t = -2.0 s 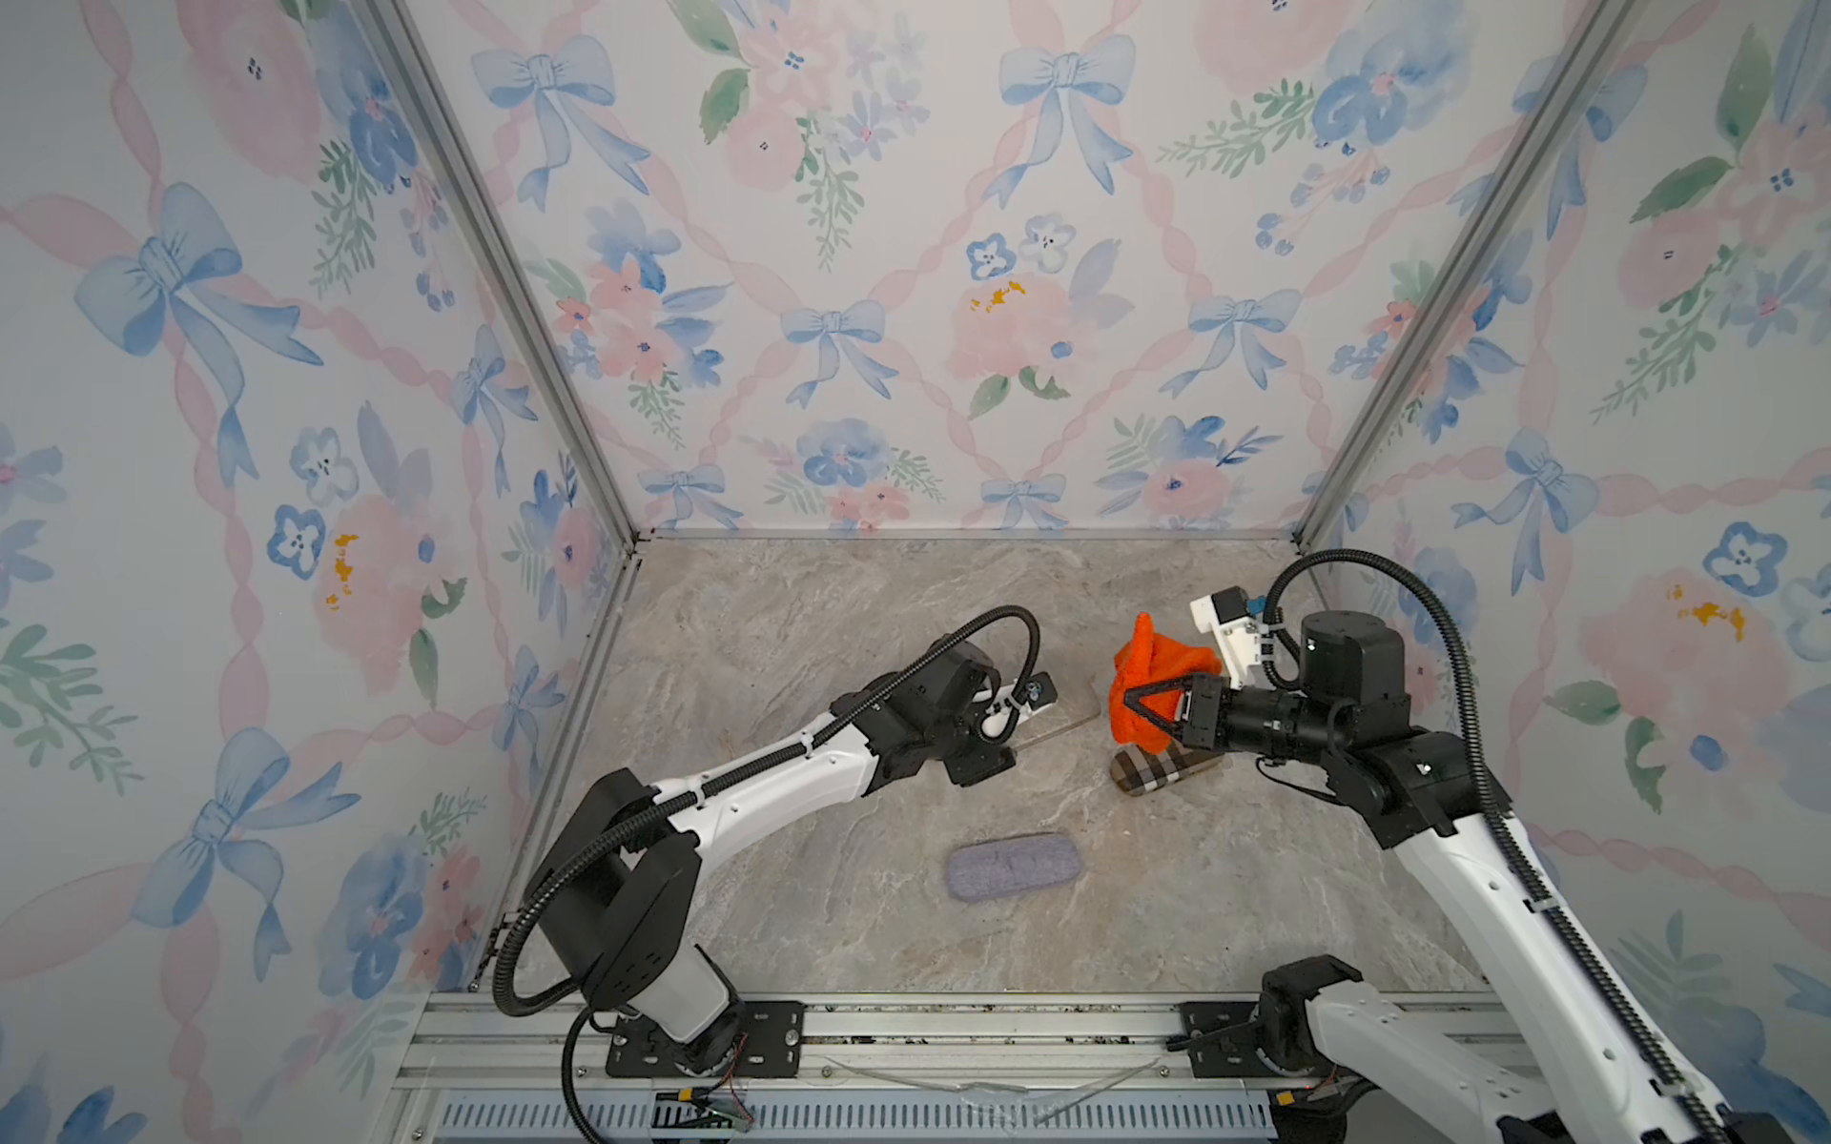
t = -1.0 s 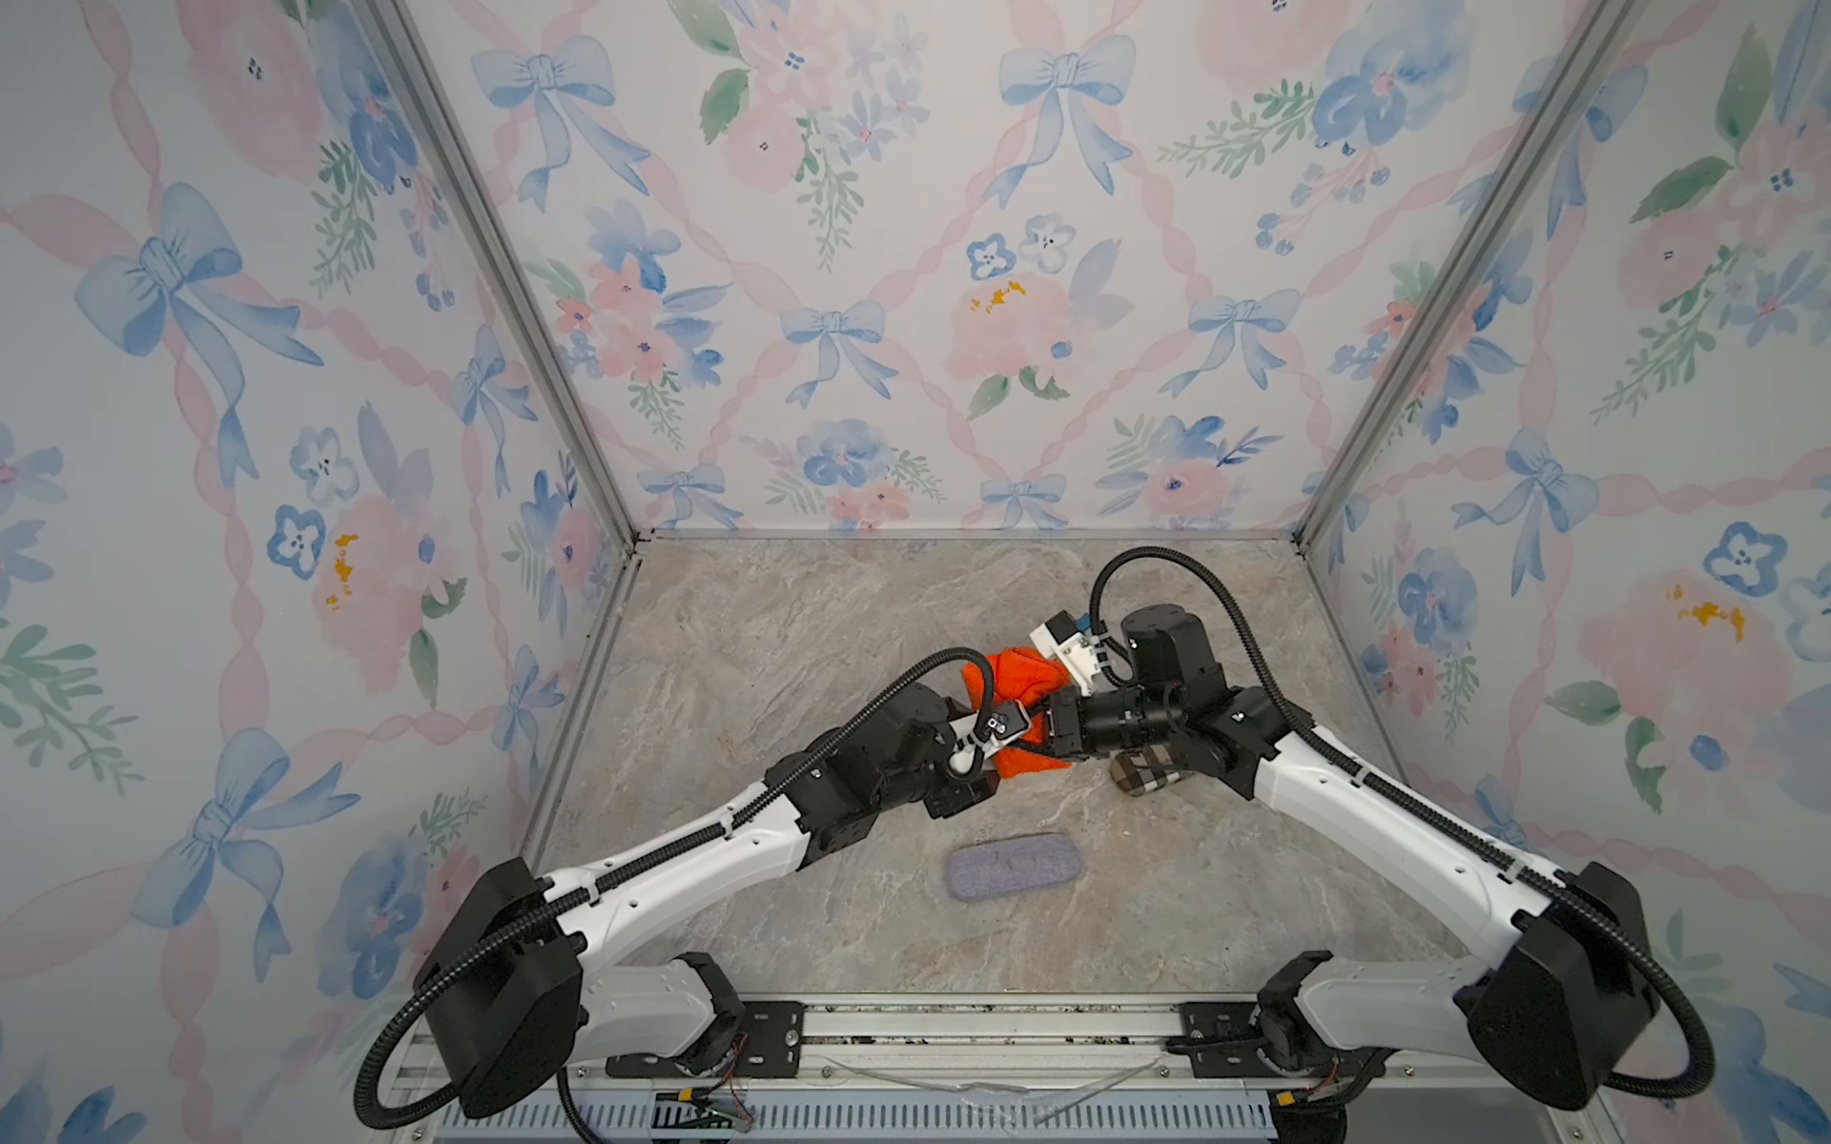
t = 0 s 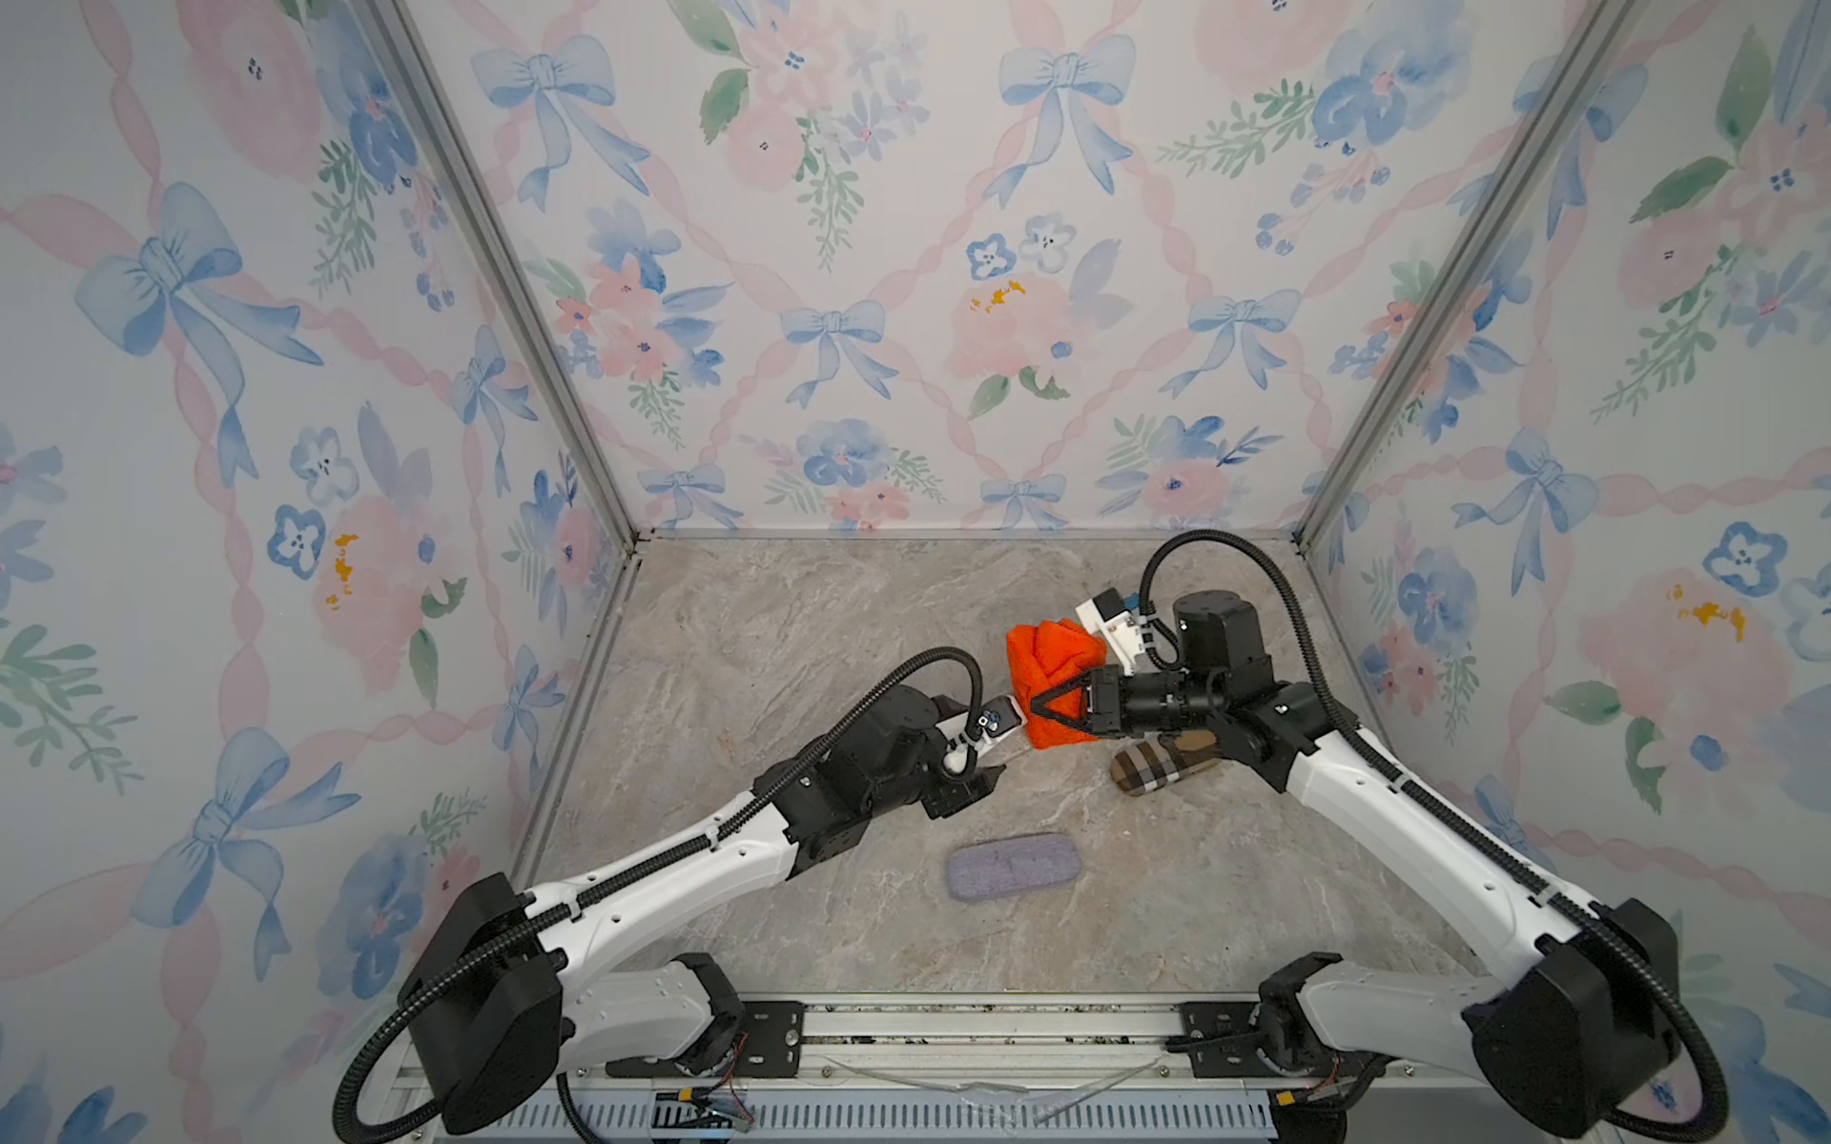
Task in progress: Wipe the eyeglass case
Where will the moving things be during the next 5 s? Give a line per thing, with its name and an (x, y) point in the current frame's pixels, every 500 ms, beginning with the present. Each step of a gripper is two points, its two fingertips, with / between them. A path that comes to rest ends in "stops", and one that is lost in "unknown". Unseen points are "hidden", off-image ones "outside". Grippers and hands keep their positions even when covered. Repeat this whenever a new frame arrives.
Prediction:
grey marbled eyeglass case: (1033, 718) (1033, 710) (1036, 718) (1041, 718) (1041, 718) (1033, 719) (1016, 699) (997, 652) (1003, 681) (1009, 700) (1011, 704)
orange cloth: (1056, 681) (1118, 654) (1113, 605) (1079, 654) (1081, 663) (1063, 676) (1122, 675) (1136, 666) (1079, 679) (1084, 660) (1046, 681)
robot's left gripper: (973, 714)/(1001, 766) (974, 699)/(1000, 752) (993, 696)/(990, 743) (1001, 693)/(991, 735) (1000, 695)/(989, 737) (993, 702)/(982, 743) (966, 672)/(971, 718) (958, 677)/(997, 717) (978, 698)/(1010, 724) (979, 717)/(1010, 740) (980, 726)/(1010, 747)
robot's right gripper: (1032, 707)/(1034, 708) (1099, 662)/(1102, 663) (1083, 626)/(1085, 627) (1073, 666)/(1075, 669) (1016, 683)/(1019, 685) (1020, 701)/(1021, 702) (1112, 691)/(1114, 693) (1089, 707)/(1092, 705) (1054, 684)/(1058, 682) (1056, 677)/(1060, 675) (1017, 710)/(1021, 707)

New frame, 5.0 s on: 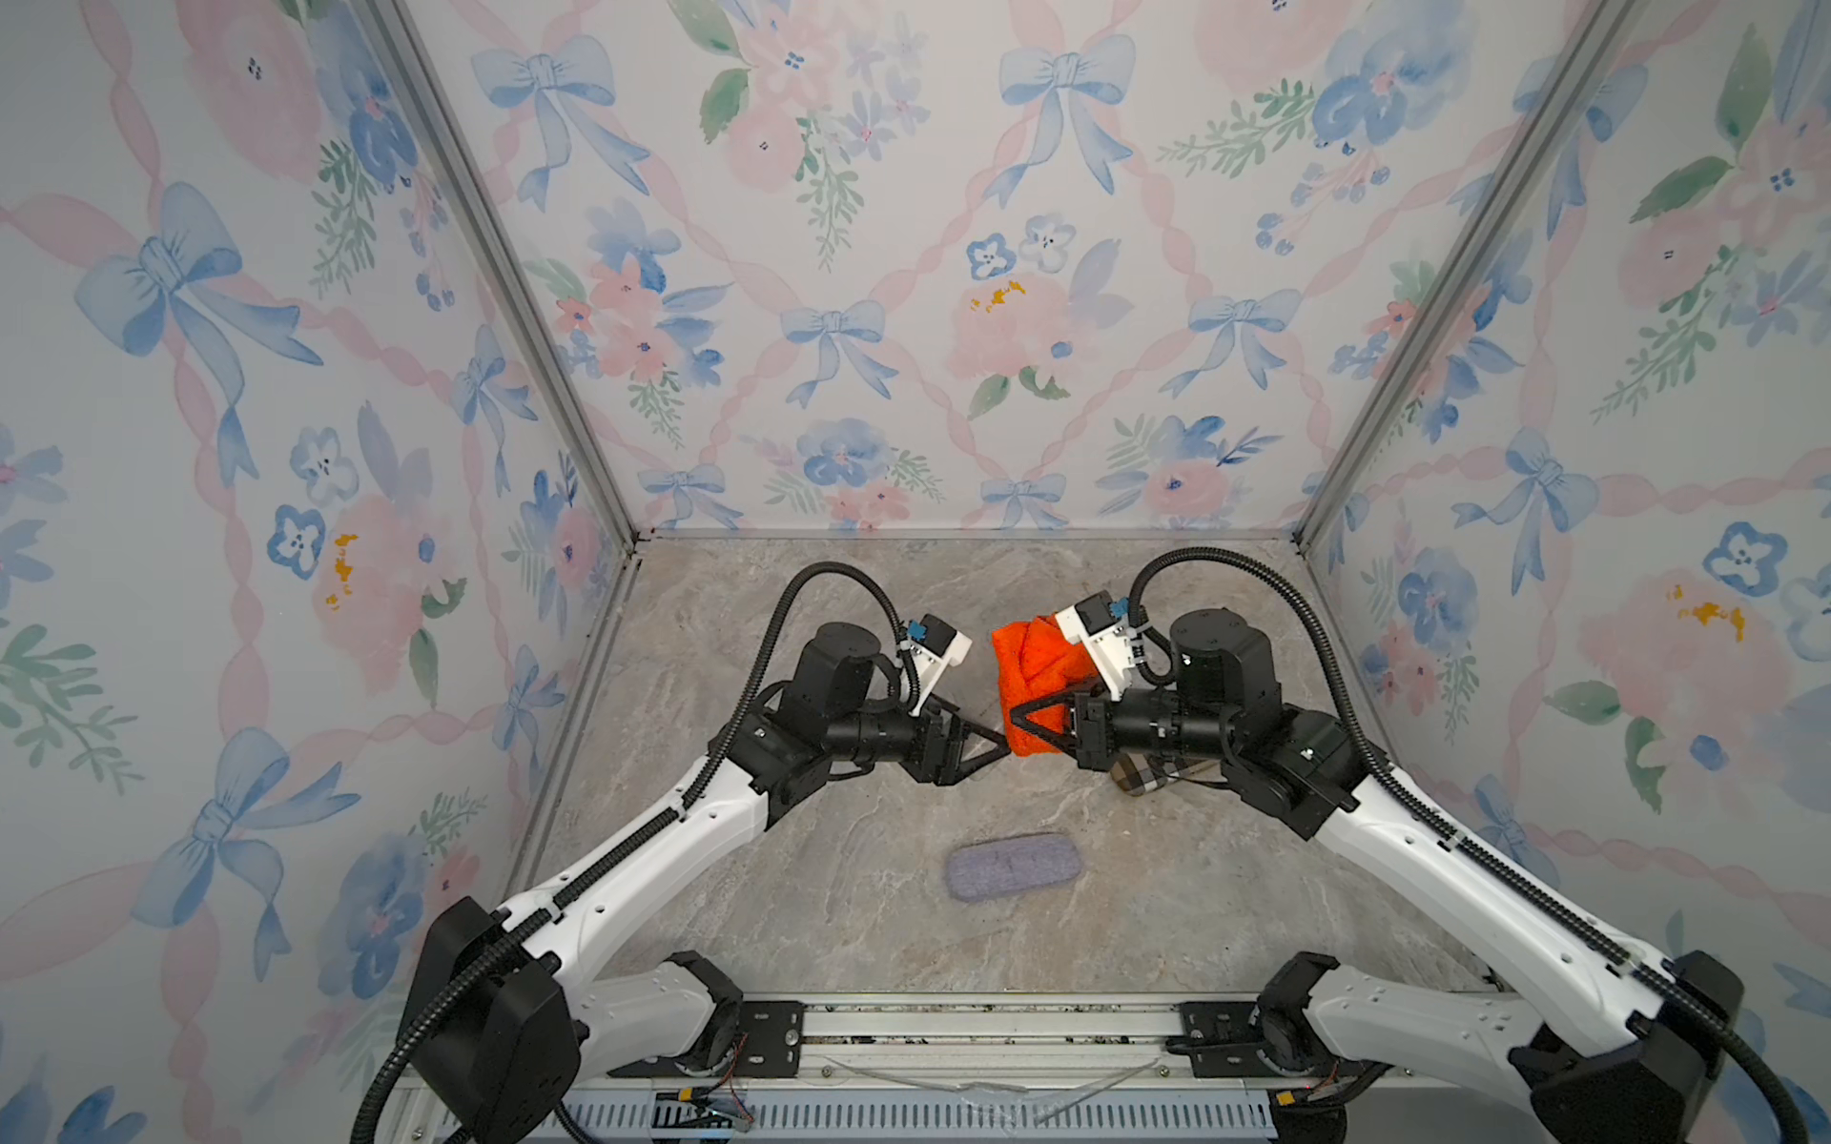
grey marbled eyeglass case: (1010, 704) (1019, 715) (1008, 713) (1004, 709) (994, 723) (986, 724) (987, 731) (996, 765) (983, 756) (974, 738) (959, 715)
orange cloth: (1041, 684) (1114, 643) (1104, 661) (1102, 677) (1088, 672) (1064, 653) (1042, 651) (1009, 655) (1037, 650) stops
robot's left gripper: (979, 726)/(1009, 747) (979, 730)/(1003, 763) (966, 733)/(987, 772) (966, 722)/(983, 763) (950, 740)/(968, 782) (940, 740)/(961, 778) (939, 742)/(960, 780) (946, 767)/(966, 808) (935, 763)/(955, 807) (927, 751)/(950, 791) (918, 745)/(943, 784)
robot's right gripper: (1015, 712)/(1018, 710) (1104, 658)/(1107, 658) (1085, 683)/(1086, 684) (1080, 698)/(1082, 699) (1076, 698)/(1078, 698) (1047, 683)/(1050, 684) (1037, 678)/(1039, 679) (989, 685)/(991, 686) (1037, 683)/(1039, 683) (1034, 687)/(1036, 688) (1015, 670)/(1016, 671)

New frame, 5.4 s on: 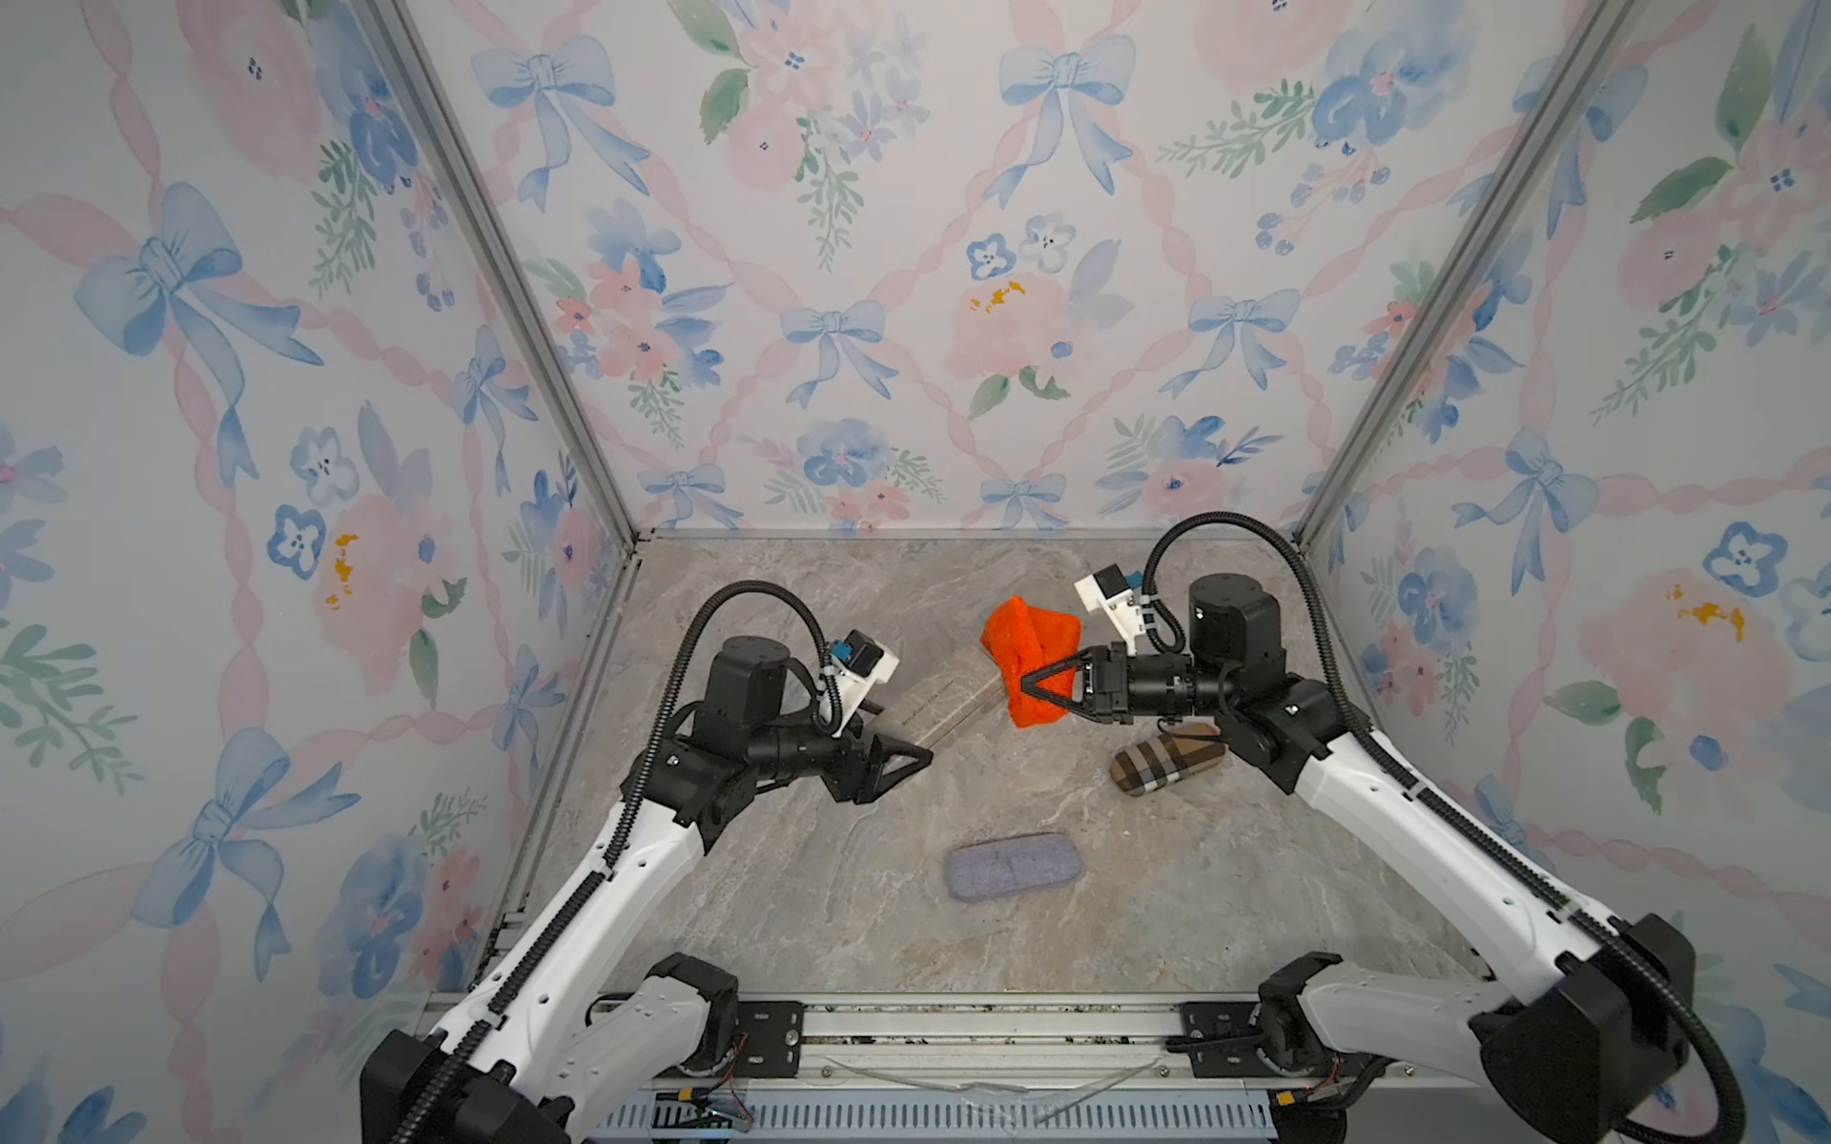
grey marbled eyeglass case: (947, 695) (958, 646) (970, 652) (982, 658) (983, 659) (976, 656) (968, 653) (962, 657) (966, 646) (984, 663) (1017, 723)
orange cloth: (1033, 658) (1044, 675) (1054, 646) (1063, 618) (1053, 625) (1030, 657) (1006, 689) (1036, 617) (1100, 591) (1183, 611) (1279, 671)
robot's left gripper: (899, 722)/(927, 755) (923, 671)/(945, 687) (952, 695)/(970, 712) (957, 691)/(977, 697) (947, 695)/(967, 699) (950, 686)/(967, 687) (943, 691)/(959, 693) (942, 692)/(957, 695) (926, 679)/(945, 688) (954, 672)/(976, 713) (977, 701)/(986, 747)
robot's right gripper: (1022, 686)/(1023, 687) (1029, 707)/(1030, 705) (995, 667)/(996, 665) (998, 698)/(999, 696) (989, 715)/(990, 711) (975, 677)/(977, 674) (984, 683)/(985, 680) (982, 657)/(984, 654) (1059, 590)/(1063, 589) (1177, 620)/(1184, 620) (1254, 675)/(1261, 675)

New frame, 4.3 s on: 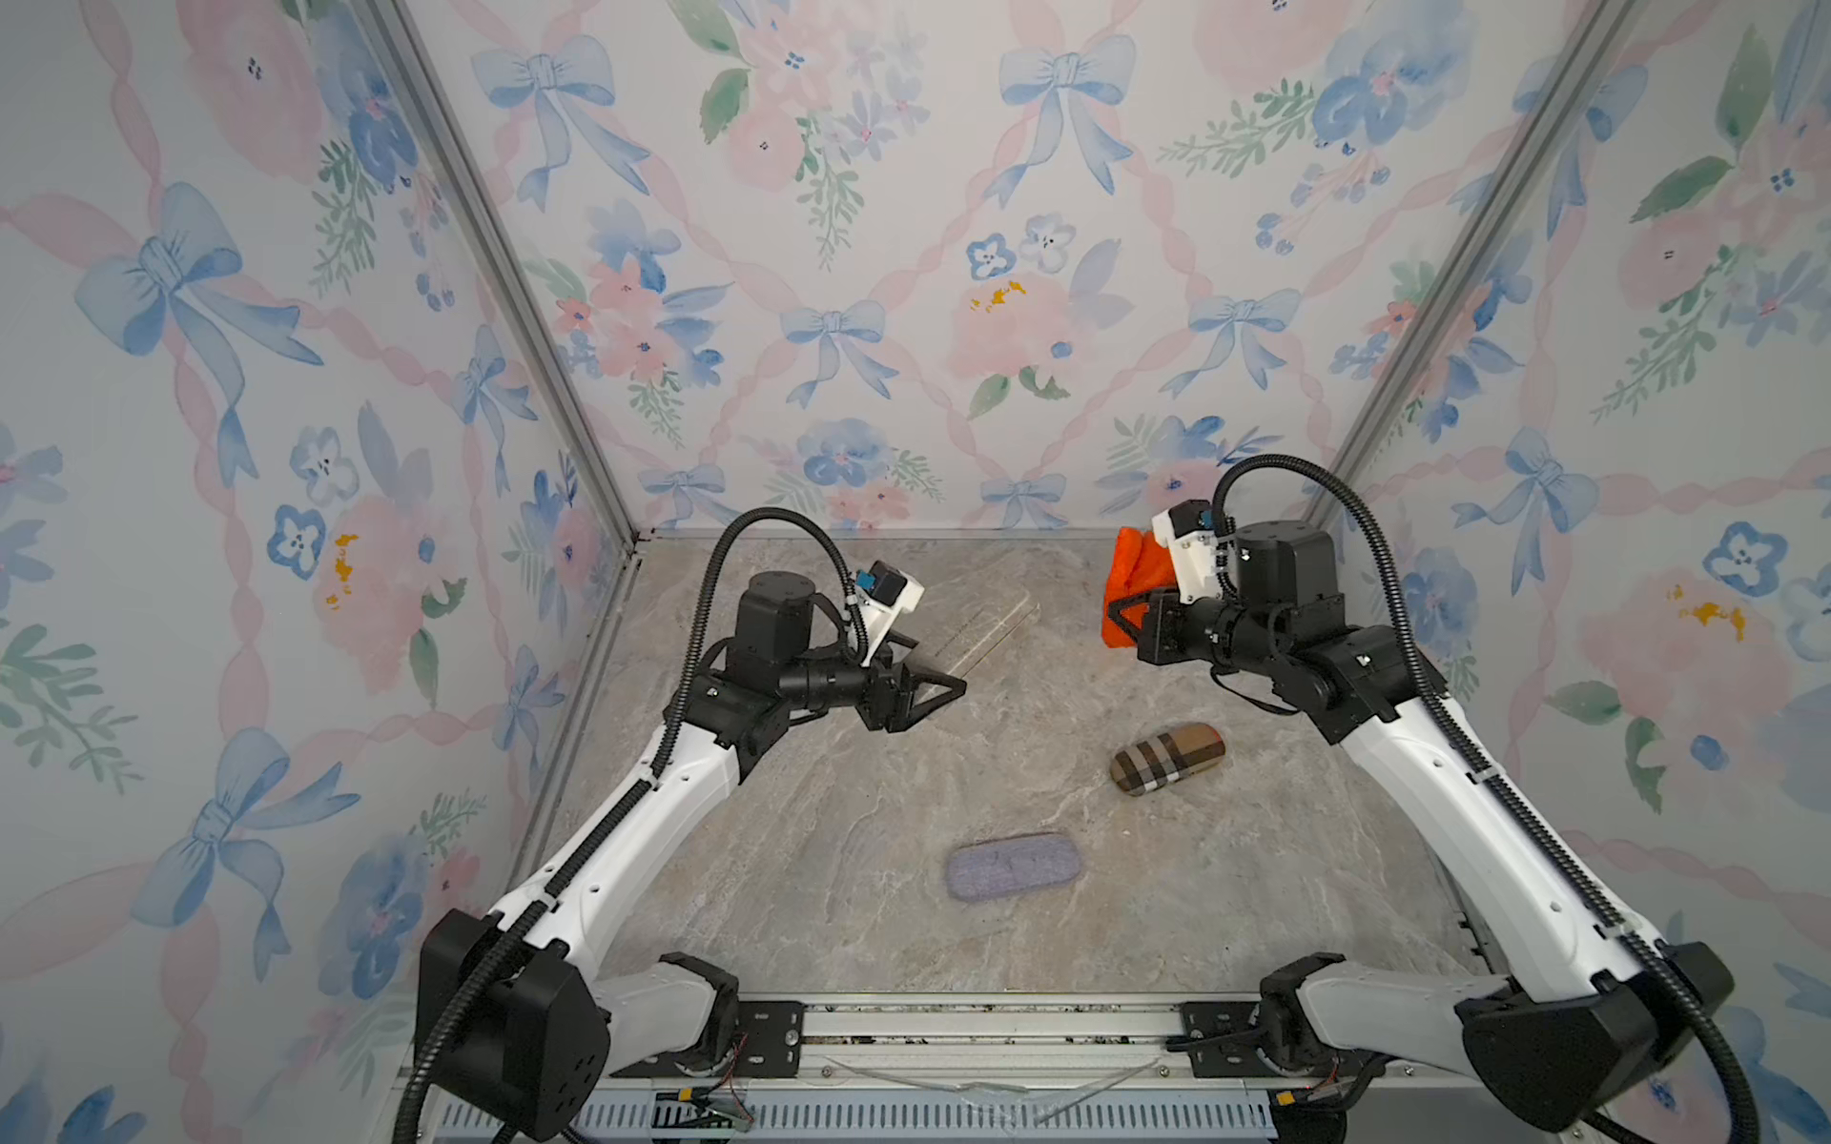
grey marbled eyeglass case: (970, 638) (1006, 700) (1005, 740) stops
orange cloth: (1141, 586) (1244, 648) (1285, 690) (1286, 702) stops
robot's left gripper: (936, 658)/(961, 687) (973, 677)/(986, 724) (969, 729)/(975, 772) (969, 731)/(975, 772) (970, 728)/(978, 776) (975, 716)/(985, 779) (978, 693)/(991, 758) (982, 688)/(997, 753) (941, 635)/(981, 691) (755, 663)/(830, 678) (719, 719)/(791, 722)
robot's right gripper: (1114, 608)/(1119, 607) (1243, 650)/(1250, 649) (1271, 686)/(1278, 686) (1255, 712)/(1262, 712) (1235, 710)/(1271, 712) (1237, 682)/(1280, 687) (1236, 693)/(1281, 698) (1242, 689)/(1296, 693) (1225, 642)/(1300, 655) (1179, 669)/(1256, 662) (1181, 704)/(1251, 705)

